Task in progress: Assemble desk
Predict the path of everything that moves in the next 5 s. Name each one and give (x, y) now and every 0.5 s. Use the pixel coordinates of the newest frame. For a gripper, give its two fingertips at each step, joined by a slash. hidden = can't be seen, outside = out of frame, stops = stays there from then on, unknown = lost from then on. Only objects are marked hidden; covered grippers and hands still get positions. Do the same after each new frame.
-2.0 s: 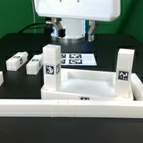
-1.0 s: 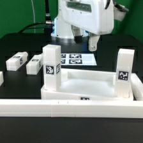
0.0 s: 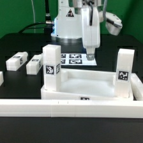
white desk top with two legs: (88, 81) (88, 81) (88, 81) (88, 81) (92, 81) (94, 81) (84, 79) (86, 77) (90, 76) (94, 74) (97, 72)
gripper: (89, 50)/(91, 58) (88, 61)/(90, 71) (87, 67)/(90, 79) (89, 70)/(91, 77) (89, 73)/(89, 74) (89, 73)/(89, 74) (73, 70)/(74, 72) (70, 71)/(71, 72) (65, 71)/(67, 72) (64, 71)/(67, 72) (66, 75)/(68, 75)

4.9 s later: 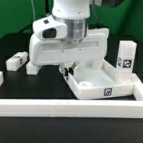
white desk top with two legs: (99, 73) (90, 70) (82, 69) (71, 68) (82, 73) (90, 78) (92, 80) stops
gripper: (67, 75)/(69, 74) (63, 76)/(65, 75) (68, 79)/(69, 78) (69, 80)/(69, 78) (85, 86)/(85, 84) (90, 92)/(89, 90) (92, 93)/(91, 88) (85, 84)/(85, 69) (72, 62)/(74, 50) (64, 63)/(75, 54) (43, 56)/(63, 51)

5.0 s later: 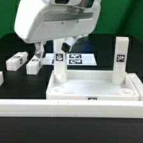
gripper: (43, 56)/(63, 51) (22, 45)/(47, 41) (6, 40)/(32, 36) (6, 40)/(32, 38) (6, 42)/(31, 40) (11, 41)/(33, 44) (7, 45)/(29, 45) (8, 47)/(30, 47) (19, 54)/(40, 54) (20, 54)/(41, 53) (21, 50)/(42, 48)

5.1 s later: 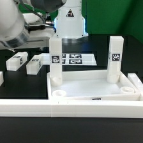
gripper: (20, 50)/(40, 48) (15, 50)/(35, 48) (13, 55)/(33, 56) (13, 54)/(33, 55) (16, 56)/(36, 57) (17, 56)/(38, 58) (17, 58)/(37, 61) (17, 59)/(38, 61) (17, 61)/(37, 63) (17, 62)/(37, 65) (17, 64)/(37, 67)

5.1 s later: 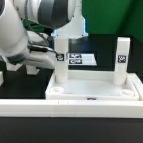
white desk leg: (35, 64) (34, 64) (32, 64) (30, 64) (26, 54) (23, 51) (18, 49) (15, 48) (11, 48) (25, 46) (38, 47)
gripper: (17, 64)/(37, 67) (16, 65)/(36, 69) (20, 66)/(32, 68) (21, 66)/(30, 68) (16, 57)/(26, 57) (15, 53)/(26, 54) (9, 43)/(20, 44) (6, 44)/(17, 45) outside/(11, 33) (8, 27)/(22, 28) (30, 28)/(45, 29)

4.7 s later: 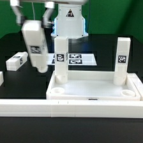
white desk leg: (36, 45) (40, 48) (81, 50) (93, 53) (105, 55) (113, 59) (119, 62) (125, 61) (132, 61) (134, 63) (134, 64)
gripper: (24, 26)/(39, 27) (32, 29)/(46, 30) (73, 30)/(88, 30) (82, 34)/(97, 34) (99, 35)/(114, 35) (104, 36)/(119, 35) (114, 40)/(128, 40) (115, 40)/(129, 41) (124, 38)/(138, 38) (132, 40)/outside (130, 41)/outside

